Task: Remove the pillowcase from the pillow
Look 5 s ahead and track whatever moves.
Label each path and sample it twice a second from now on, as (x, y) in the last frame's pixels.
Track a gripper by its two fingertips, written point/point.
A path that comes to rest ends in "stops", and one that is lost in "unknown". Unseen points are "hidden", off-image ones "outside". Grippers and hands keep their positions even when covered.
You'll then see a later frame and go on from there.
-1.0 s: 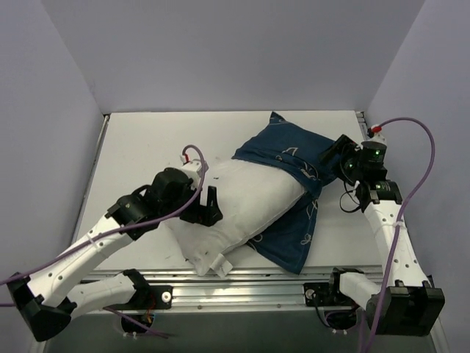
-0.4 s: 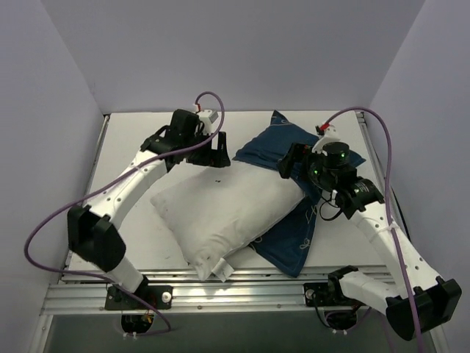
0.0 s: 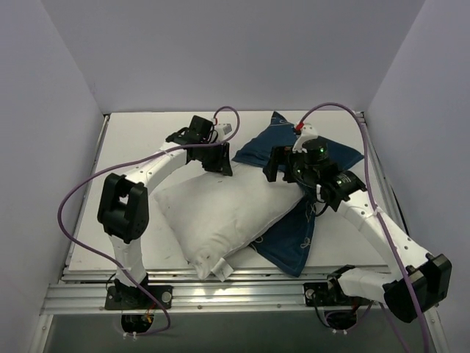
white pillow: (231, 202) (225, 210) (219, 211) (213, 200) (211, 197) (202, 189) (202, 188) (203, 186) stops
dark blue pillowcase: (293, 185) (285, 190) (276, 188) (287, 182) (286, 175) (274, 171) (273, 168) (276, 166) (277, 166) (278, 161) (300, 158)
robot's left gripper: (227, 174)/(233, 175) (228, 168)/(228, 169) (218, 172)/(219, 172) (202, 173)/(202, 173) (194, 171)/(195, 172) (215, 159)/(239, 174) (227, 190)/(245, 209) (241, 196)/(241, 196) (240, 194)/(240, 195) (222, 186)/(222, 186) (189, 180)/(189, 180)
robot's right gripper: (264, 170)/(287, 168) (241, 149)/(264, 141) (254, 151)/(254, 151) (305, 140)/(305, 140) (291, 140)/(296, 142) (273, 166)/(294, 169) (280, 191)/(302, 194) (271, 201)/(290, 206) (266, 194)/(280, 199) (285, 178)/(285, 178) (349, 149)/(349, 149)

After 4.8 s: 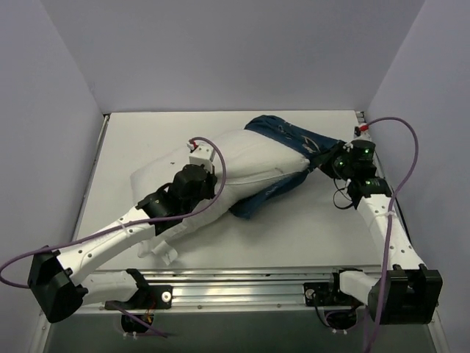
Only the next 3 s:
white pillow: (215, 182) (177, 187) (171, 177) (174, 168) stops
dark blue pillowcase: (286, 157) (327, 161) (319, 150) (287, 158) (257, 190) stops
robot's left gripper: (213, 179)/(213, 179) (157, 186)/(158, 186) (171, 151)/(172, 151) (181, 144)/(200, 143) (145, 151)/(174, 146) (102, 181)/(134, 174) (60, 203)/(94, 192)
robot's right gripper: (314, 158)/(314, 159) (373, 130)/(373, 130) (366, 64)/(366, 64) (257, 161)/(257, 161) (225, 210)/(244, 203) (291, 144)/(322, 148) (396, 162)/(428, 180)

